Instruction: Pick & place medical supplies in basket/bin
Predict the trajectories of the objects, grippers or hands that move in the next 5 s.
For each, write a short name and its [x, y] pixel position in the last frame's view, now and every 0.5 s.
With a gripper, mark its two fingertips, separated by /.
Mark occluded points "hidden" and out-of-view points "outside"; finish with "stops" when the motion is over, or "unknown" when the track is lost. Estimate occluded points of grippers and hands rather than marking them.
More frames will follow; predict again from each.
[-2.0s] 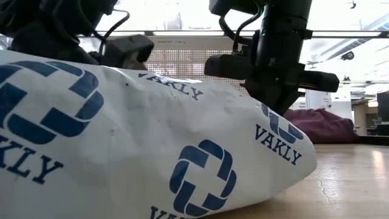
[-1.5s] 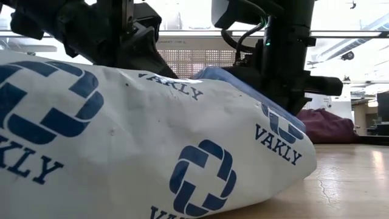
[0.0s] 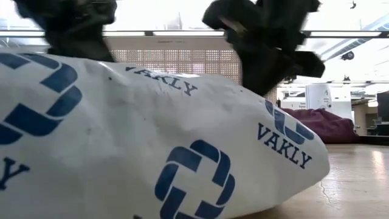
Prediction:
robot's left gripper: [121, 69]/[121, 69] [91, 99]/[91, 99] [86, 104]/[86, 104] [104, 144]/[104, 144] [99, 118]/[99, 118] [127, 123]/[127, 123] [137, 142]/[137, 142] [105, 129]/[105, 129] [112, 125]/[112, 125] [132, 98]/[132, 98] [128, 118]/[128, 118]
robot's right gripper: [241, 105]/[245, 107] [177, 115]/[177, 115] [172, 131]/[172, 131] [169, 129]/[170, 129] [173, 132]/[173, 132] [174, 132]/[174, 132] [180, 137]/[180, 137] [176, 88]/[178, 89] [227, 99]/[241, 105] [273, 141]/[284, 142] [266, 138]/[278, 140]

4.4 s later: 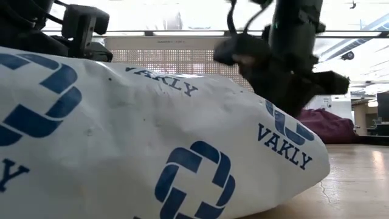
robot's left gripper: [131, 96]/[131, 96] [137, 104]/[137, 104] [119, 130]/[119, 130] [124, 124]/[124, 124] [128, 125]/[128, 125] [163, 124]/[163, 124] [161, 127]/[164, 122] [156, 133]/[159, 127] [147, 142]/[151, 136] [144, 142]/[147, 137] [156, 127]/[159, 121]
robot's right gripper: [267, 132]/[277, 134] [257, 144]/[268, 146] [226, 105]/[236, 110] [235, 142]/[243, 144] [241, 120]/[249, 123] [253, 133]/[265, 136] [243, 110]/[260, 114] [266, 116]/[266, 116] [253, 125]/[253, 125] [265, 129]/[265, 129] [291, 123]/[291, 123]

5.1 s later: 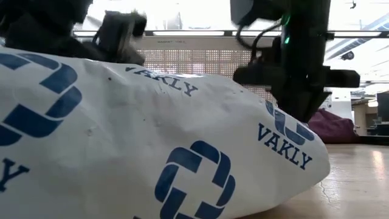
blue plastic first aid box: hidden hidden [237, 117] [201, 86] [187, 79] [200, 87] [204, 95] [204, 101] hidden hidden hidden
robot's left gripper: [166, 109]/[169, 103] [167, 122]/[170, 117] [156, 134]/[160, 129] [153, 138]/[156, 134] [158, 132]/[162, 127] [157, 133]/[160, 128] [156, 134]/[159, 129] [153, 138]/[156, 133] [151, 140]/[154, 136] [146, 145]/[150, 140] [164, 118]/[169, 113]
robot's right gripper: [294, 135]/[295, 135] [293, 157]/[294, 157] [263, 131]/[264, 131] [206, 53]/[207, 53] [202, 57]/[203, 57] [199, 53]/[204, 56] [209, 64]/[231, 74] [268, 65]/[292, 80] [244, 93]/[262, 115] [240, 94]/[255, 113] [258, 126]/[270, 143]

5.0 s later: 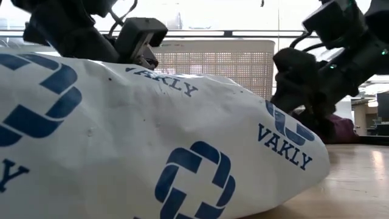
robot's left gripper: [164, 118]/[169, 113] [170, 122]/[174, 119] [122, 150]/[126, 148] [110, 145]/[113, 143] [98, 121]/[100, 119] [100, 87]/[102, 85] [77, 124]/[81, 122] [82, 134]/[85, 131] [90, 140]/[93, 138] [126, 101]/[127, 98] [144, 46]/[145, 42]
robot's right gripper: [258, 126]/[270, 143] [245, 119]/[256, 134] [244, 101]/[253, 122] [207, 124]/[225, 146] [207, 107]/[224, 125] [210, 111]/[227, 129] [197, 91]/[212, 112] [176, 100]/[178, 104] [182, 127]/[182, 127] [199, 141]/[199, 141] [209, 152]/[210, 152]

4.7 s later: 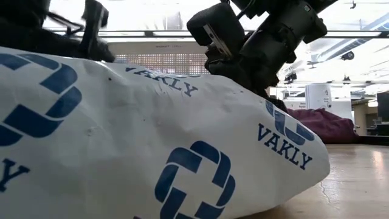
robot's left gripper: [135, 72]/[136, 69] [149, 46]/[150, 42] [150, 54]/[152, 45] [165, 39]/[173, 10] [99, 73]/[112, 59] [70, 119]/[85, 99] [66, 134]/[83, 114] [88, 134]/[103, 111] [117, 113]/[129, 89] [116, 105]/[128, 80] [108, 112]/[122, 89]
robot's right gripper: [204, 144]/[204, 144] [208, 152]/[208, 152] [201, 136]/[205, 139] [199, 134]/[207, 140] [196, 132]/[205, 138] [168, 91]/[176, 102] [163, 127]/[169, 133] [176, 142]/[182, 147] [188, 152]/[193, 157] [192, 155]/[198, 160] [194, 156]/[200, 161]

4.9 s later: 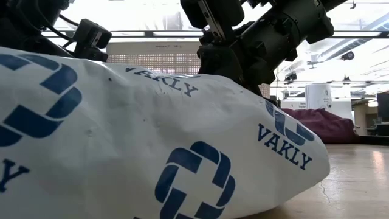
blue plastic first aid box: hidden hidden hidden hidden [137, 59] [166, 0] [179, 41] hidden hidden hidden hidden
robot's left gripper: [109, 110]/[123, 86] [109, 110]/[125, 79] [128, 97]/[140, 62] [138, 95]/[145, 74] [129, 49]/[133, 30] outside [175, 34]/[179, 24] [172, 46]/[177, 23] outside outside outside
robot's right gripper: [194, 156]/[200, 161] [196, 157]/[202, 162] [198, 160]/[204, 164] [213, 176]/[218, 179] [210, 94]/[214, 98] [238, 69]/[241, 73] [237, 71]/[241, 75] [241, 72]/[245, 77] [238, 76]/[242, 79] [237, 54]/[240, 61] [241, 19]/[246, 31]

